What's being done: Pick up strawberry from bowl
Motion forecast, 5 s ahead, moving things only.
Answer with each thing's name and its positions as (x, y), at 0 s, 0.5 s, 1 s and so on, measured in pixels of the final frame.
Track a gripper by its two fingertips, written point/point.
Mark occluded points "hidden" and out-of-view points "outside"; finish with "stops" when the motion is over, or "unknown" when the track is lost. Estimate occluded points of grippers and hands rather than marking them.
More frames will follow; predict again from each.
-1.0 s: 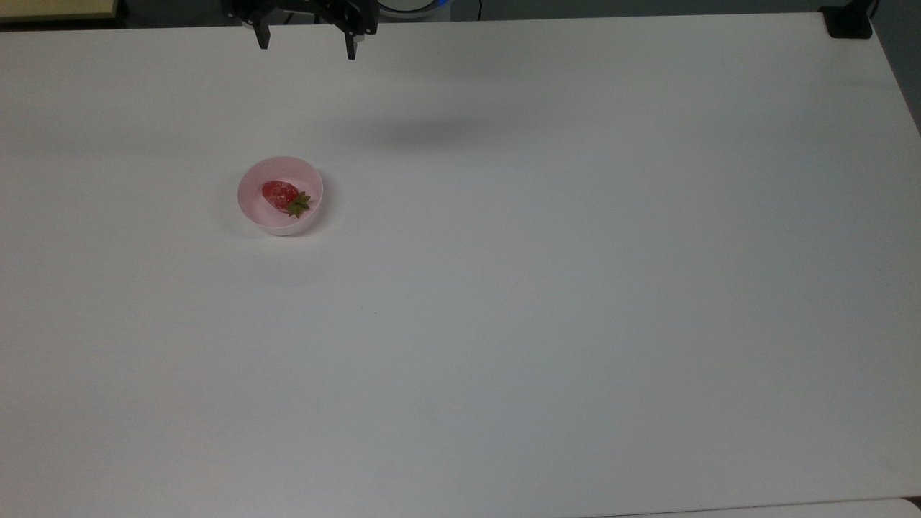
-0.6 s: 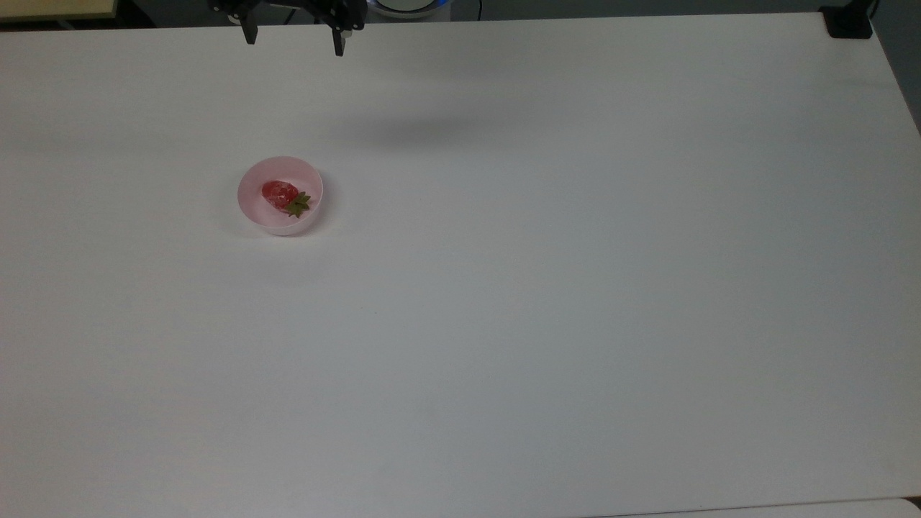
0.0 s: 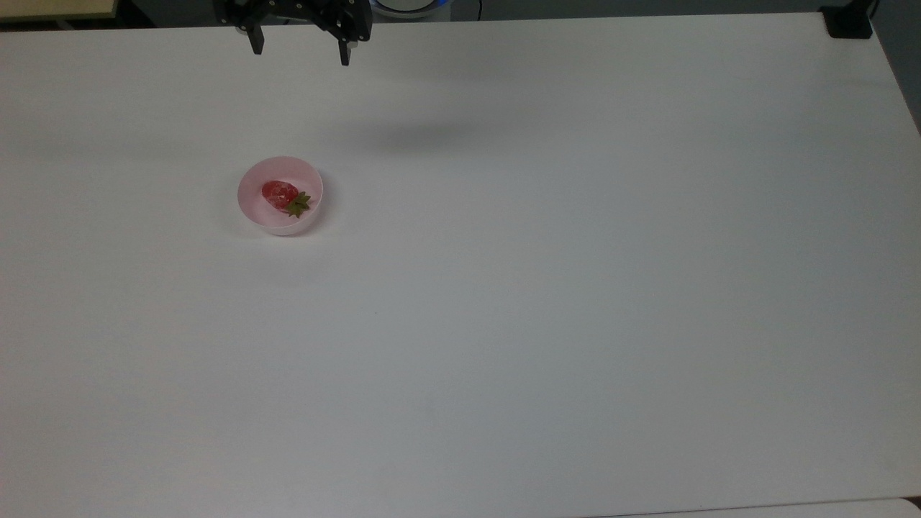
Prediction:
red strawberry: (285, 199) (285, 199) (285, 199) (285, 199) (286, 201) (278, 201) (275, 197) (279, 193) (282, 190) (275, 194) (257, 195)
gripper: (263, 47)/(340, 58) (269, 79)/(343, 89) (239, 192)/(300, 191) (257, 208)/(306, 199) (261, 217)/(305, 206) (272, 217)/(290, 212) (267, 216)/(285, 212) (251, 210)/(290, 200) (240, 206)/(296, 186) (259, 199)/(283, 189) (247, 201)/(272, 191)

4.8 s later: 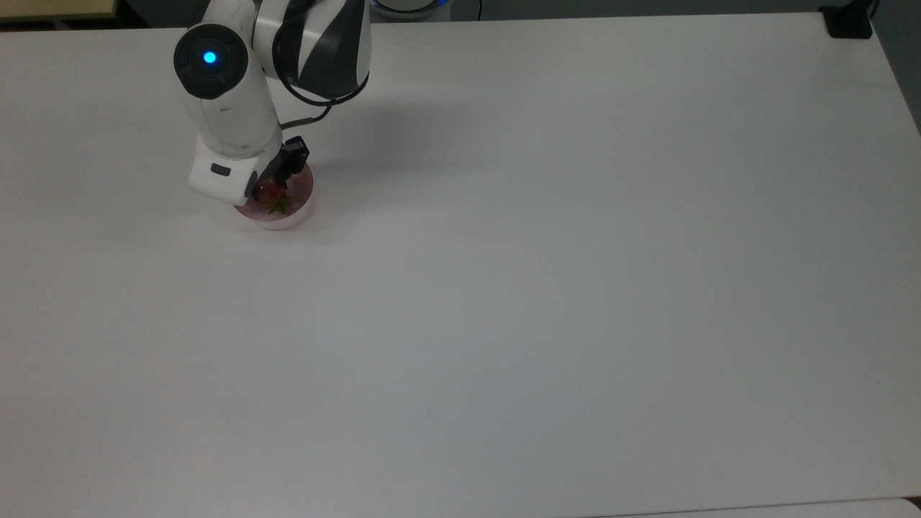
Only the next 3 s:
red strawberry: (273, 194) (222, 196) (155, 246) (113, 303) (110, 313) stops
gripper: (256, 199)/(280, 189) (230, 191)/(258, 182) (110, 242)/(141, 242) (87, 292)/(128, 299) (77, 230)/(148, 249) (231, 91)/(309, 101) (313, 50)/(390, 52)

